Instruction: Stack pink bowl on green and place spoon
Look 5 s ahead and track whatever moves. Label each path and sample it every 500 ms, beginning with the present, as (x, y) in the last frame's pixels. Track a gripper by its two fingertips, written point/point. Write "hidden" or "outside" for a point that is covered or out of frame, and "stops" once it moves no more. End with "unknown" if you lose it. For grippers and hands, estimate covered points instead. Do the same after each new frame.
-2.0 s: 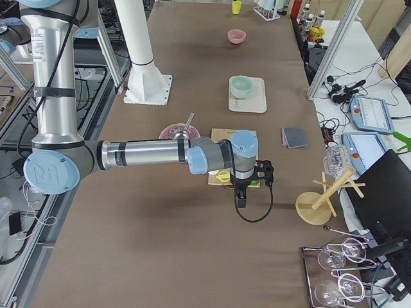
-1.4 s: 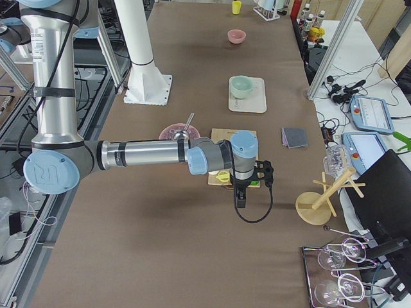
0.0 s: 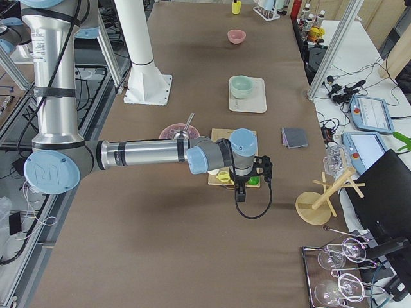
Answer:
small pink bowl: (236, 36) (236, 36) (236, 36) (236, 36) (236, 36) (237, 37) (237, 37) (242, 45) (247, 58) (245, 63) (244, 68)
left gripper: (235, 2)/(235, 1) (235, 9)/(235, 7) (234, 16)/(234, 13) (233, 24)/(233, 22) (233, 31)/(233, 29) (235, 32)/(235, 30) (237, 33)/(237, 32) (241, 42)/(241, 41) (245, 55)/(245, 53) (243, 60)/(243, 59) (242, 65)/(242, 63)
right gripper: (241, 202)/(241, 198) (241, 195)/(241, 191) (241, 188)/(241, 184) (241, 182)/(241, 177) (241, 176)/(241, 172) (240, 173)/(240, 169) (240, 171)/(240, 166) (240, 165)/(240, 161) (240, 159)/(240, 154) (240, 156)/(241, 152) (241, 154)/(241, 150)

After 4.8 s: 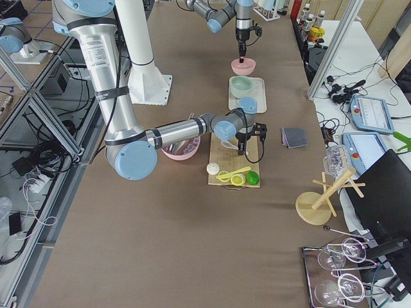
small pink bowl: (243, 66) (244, 70) (244, 74) (244, 77) (244, 79) stops
white spoon: (233, 146) (233, 147) (233, 147) (236, 141) (241, 128) (246, 115) (246, 104) (246, 93) (246, 87) stops
left gripper: (241, 63)/(241, 62) (242, 66)/(242, 65) (242, 70)/(242, 69) (242, 70)/(242, 68) (241, 66)/(241, 64) (240, 62)/(240, 59) (238, 53)/(238, 50) (235, 44)/(235, 41) (232, 33)/(232, 30) (229, 21)/(229, 18) (227, 12)/(227, 10)
right gripper: (241, 155)/(241, 150) (240, 153)/(241, 149) (240, 151)/(240, 149) (242, 144)/(242, 142) (246, 131)/(247, 129) (251, 118)/(252, 116) (250, 104)/(251, 102) (248, 90)/(249, 87) (251, 101)/(252, 98) (259, 147)/(260, 144) (264, 179)/(264, 175)

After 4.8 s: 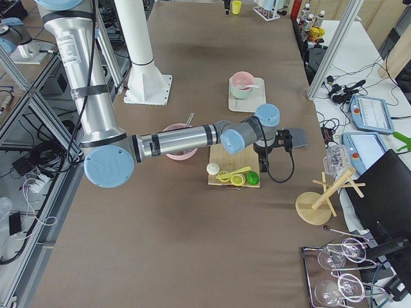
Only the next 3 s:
left gripper: (227, 15)/(227, 12) (227, 10)/(227, 8) (227, 5)/(227, 3) stops
right gripper: (264, 172)/(264, 168) (263, 187)/(263, 183) (263, 203)/(263, 198) (263, 207)/(263, 202) stops

